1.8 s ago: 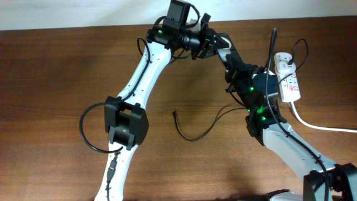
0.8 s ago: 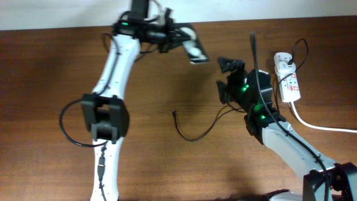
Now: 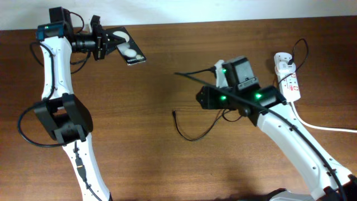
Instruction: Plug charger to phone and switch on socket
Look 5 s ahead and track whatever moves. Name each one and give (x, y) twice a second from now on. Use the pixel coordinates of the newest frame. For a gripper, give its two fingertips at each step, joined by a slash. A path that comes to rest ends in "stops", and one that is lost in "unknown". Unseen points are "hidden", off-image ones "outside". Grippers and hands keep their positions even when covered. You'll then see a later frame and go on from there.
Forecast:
black flip phone: (127, 46) (127, 46) (136, 47) stops
robot's left gripper: (125, 42)/(125, 41) (125, 42)/(125, 41) (134, 42)/(134, 42) stops
robot's right gripper: (198, 97)/(210, 97) (176, 113)/(186, 111) (170, 118)/(180, 116) (170, 119)/(180, 117) (165, 123)/(175, 122) (164, 126)/(174, 125) (168, 123)/(177, 121) (170, 123)/(179, 121) (171, 122)/(176, 121) (174, 121)/(174, 121) (174, 104)/(174, 104)

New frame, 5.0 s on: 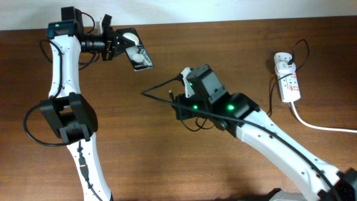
black flip phone: (136, 49) (156, 45) (178, 51) (181, 53) (187, 57) stops
robot's left gripper: (134, 45)/(134, 44) (156, 40)/(156, 39) (179, 45)/(179, 44) (184, 48)/(184, 48) (188, 51)/(188, 50) stops
robot's right gripper: (174, 104)/(174, 104) (182, 109)/(182, 109) (183, 107)/(183, 107) (189, 101)/(189, 101) (191, 98)/(191, 98) (189, 98)/(189, 98) (188, 98)/(189, 98) (188, 97)/(188, 97) (188, 97)/(189, 97) stops

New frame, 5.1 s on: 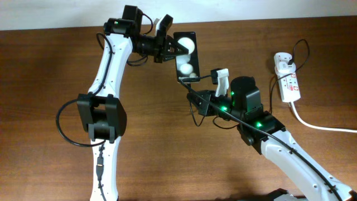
black flip phone: (186, 57) (184, 63) (179, 72) (175, 83) (171, 91) stops
robot's left gripper: (188, 52)/(188, 51) (187, 55)/(187, 55) (174, 72)/(174, 71) (172, 87)/(177, 85) (162, 87)/(171, 84) (139, 70)/(151, 68) (120, 36)/(148, 32) stops
robot's right gripper: (190, 95)/(190, 95) (191, 100)/(198, 102) (192, 107)/(202, 109) (194, 109)/(205, 112) (194, 111)/(206, 113) (201, 116)/(208, 117) (266, 98)/(266, 98) (305, 81)/(305, 82) (301, 79)/(301, 79) (294, 75)/(294, 75) (294, 74)/(294, 74)

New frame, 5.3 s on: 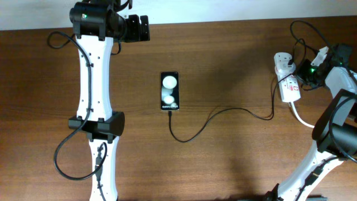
robot's left gripper: (120, 36)/(148, 33) (120, 36)/(148, 33) (120, 36)/(148, 33) (120, 36)/(148, 33) (120, 36)/(148, 33) (120, 36)/(148, 33) (120, 36)/(148, 33) (120, 36)/(148, 33) (120, 36)/(148, 33) (106, 36)/(141, 34) (101, 46)/(135, 44)
robot's right gripper: (293, 73)/(293, 73) (292, 74)/(292, 74) (291, 77)/(291, 77) (300, 73)/(300, 73) (271, 101)/(301, 107) (274, 97)/(310, 94) (257, 113)/(288, 112) (252, 121)/(281, 119) stops

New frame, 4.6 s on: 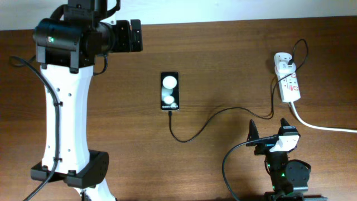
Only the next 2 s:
robot's left gripper: (103, 38)/(138, 36) (102, 54)/(136, 52) (103, 92)/(135, 94) (86, 128)/(116, 125) (83, 131)/(113, 127)

